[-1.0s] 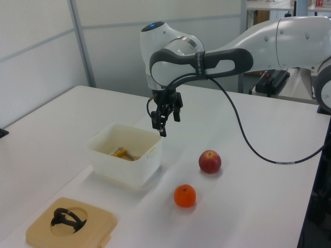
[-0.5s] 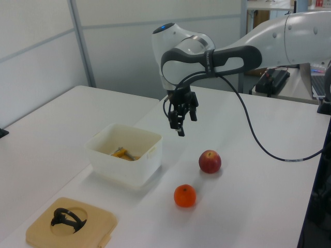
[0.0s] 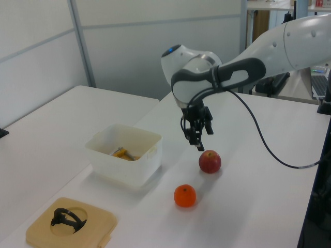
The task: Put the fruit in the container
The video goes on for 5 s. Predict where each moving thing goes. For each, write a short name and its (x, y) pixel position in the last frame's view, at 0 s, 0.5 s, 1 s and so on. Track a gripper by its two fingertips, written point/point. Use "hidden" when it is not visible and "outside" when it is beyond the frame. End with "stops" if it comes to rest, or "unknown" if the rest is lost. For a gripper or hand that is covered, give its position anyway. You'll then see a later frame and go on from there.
red apple: (210, 162) (210, 162) (209, 161) (191, 141) (159, 128) (144, 135) (141, 156) stops
orange: (185, 196) (185, 196) (185, 196) (185, 196) (185, 196) (185, 196) (185, 196) (185, 196) (185, 196) (185, 195) (179, 185)
gripper: (210, 134)/(201, 149) (216, 150)/(209, 166) (214, 155)/(209, 172) (199, 140)/(192, 155) (164, 117)/(150, 128) (151, 130)/(136, 141) (165, 131)/(149, 143) (189, 157)/(179, 175) (197, 182)/(190, 202) (191, 182)/(185, 202) (189, 183)/(184, 199)

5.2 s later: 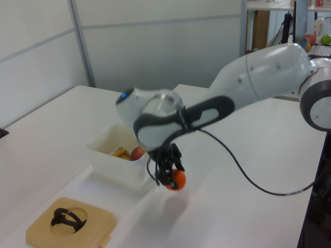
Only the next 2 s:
orange: (175, 179) (147, 132) (142, 147) stops
gripper: (182, 174)/(177, 189) (157, 129)/(144, 140) (153, 126)/(136, 137) (173, 118)/(159, 131) (176, 119)/(163, 132)

